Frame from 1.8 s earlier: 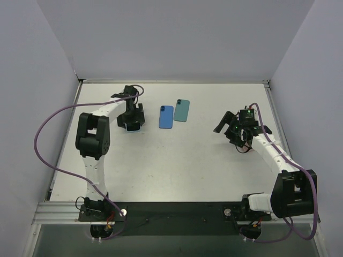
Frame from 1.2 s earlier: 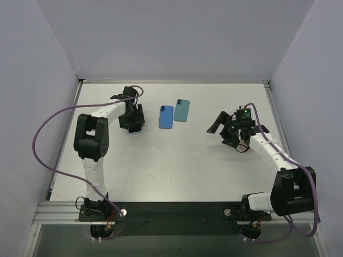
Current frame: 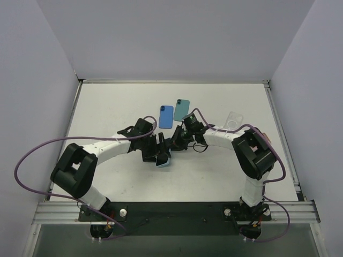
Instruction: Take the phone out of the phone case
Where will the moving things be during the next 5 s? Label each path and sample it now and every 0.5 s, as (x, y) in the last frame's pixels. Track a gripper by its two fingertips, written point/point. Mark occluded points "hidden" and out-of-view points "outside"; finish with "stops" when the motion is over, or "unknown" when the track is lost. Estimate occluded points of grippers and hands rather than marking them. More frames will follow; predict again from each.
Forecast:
black phone: (163, 153) (176, 136) (167, 140) (159, 139) (157, 136) (157, 129) (155, 124) (152, 115) (147, 102) (142, 99) (137, 96)
light blue phone case: (164, 153) (176, 136) (167, 140) (159, 139) (157, 137) (157, 129) (155, 125) (152, 116) (147, 102) (142, 99) (137, 96)
robot's left gripper: (158, 161)/(170, 156) (151, 141)/(162, 135) (155, 137)/(159, 129) (158, 133)/(159, 129) (158, 130)/(158, 129) (154, 121)/(155, 120) (153, 117)/(153, 116) (149, 107)/(149, 106) (143, 94)/(142, 93) (138, 90)/(137, 89) (132, 87)/(131, 86)
robot's right gripper: (166, 148)/(167, 149) (178, 132)/(179, 133) (168, 135)/(169, 136) (159, 135)/(160, 135) (160, 131)/(168, 137) (168, 132)/(174, 138) (165, 131)/(166, 132) (164, 120)/(164, 122) (161, 106)/(160, 108) (157, 100)/(156, 102) (152, 99)/(151, 101)

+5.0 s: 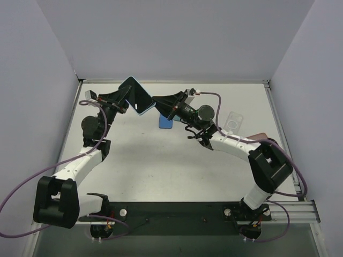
black phone: (137, 95) (138, 98) (139, 102) (158, 112) (179, 124) (190, 141) (188, 151) (185, 150) (176, 148) (172, 147) (164, 137)
light blue phone case: (137, 96) (138, 99) (139, 102) (158, 112) (180, 125) (192, 141) (191, 152) (188, 151) (184, 148) (182, 145) (189, 140)
robot's left gripper: (132, 87)/(131, 86) (133, 90)/(132, 89) (137, 93)/(136, 92) (149, 106)/(149, 105) (163, 126)/(163, 116) (167, 141)/(174, 134) (167, 155)/(176, 148) (173, 158)/(182, 152) (175, 158)/(183, 153) (175, 155)/(180, 153) (172, 151)/(172, 151)
robot's right gripper: (151, 99)/(150, 101) (148, 103)/(149, 105) (140, 111)/(141, 113) (152, 124)/(152, 125) (180, 130)/(182, 132) (192, 150)/(194, 151) (191, 159)/(193, 158) (189, 158)/(191, 157) (184, 156)/(186, 156) (179, 154)/(181, 153) (187, 151)/(189, 152)

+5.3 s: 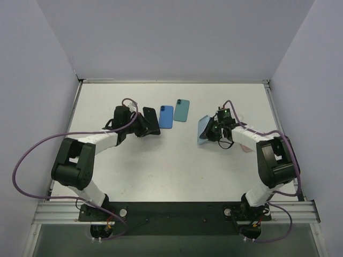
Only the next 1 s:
black phone: (151, 121) (145, 122) (145, 124)
robot's left gripper: (157, 130)/(158, 130) (149, 128)/(151, 126) (138, 134)/(149, 126)
robot's right gripper: (200, 137)/(202, 138) (209, 134)/(223, 143) (220, 134)/(237, 144)

